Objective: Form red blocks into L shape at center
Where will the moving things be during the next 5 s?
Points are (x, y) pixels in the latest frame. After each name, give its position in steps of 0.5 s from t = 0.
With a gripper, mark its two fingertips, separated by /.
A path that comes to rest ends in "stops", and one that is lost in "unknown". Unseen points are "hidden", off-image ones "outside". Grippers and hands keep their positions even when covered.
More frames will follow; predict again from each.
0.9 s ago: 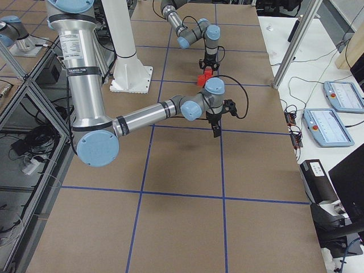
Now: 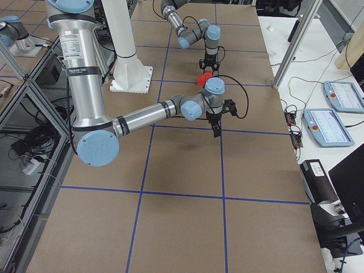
robot's left gripper: (204, 73)/(211, 74) (203, 73)/(212, 74) (202, 69)/(214, 72) (207, 57)/(217, 61) (206, 37)/(212, 43) (207, 15)/(207, 21) outside/(206, 3) outside/(205, 1) outside outside/(205, 1) outside/(204, 1)
robot's right gripper: (211, 123)/(216, 136) (211, 123)/(216, 136) (211, 121)/(216, 134) (214, 115)/(220, 128) (216, 119)/(222, 132) (227, 135)/(230, 150) (231, 158)/(233, 175) (221, 174)/(223, 194) (208, 174)/(209, 195) (203, 169)/(202, 189) (203, 167)/(203, 187)

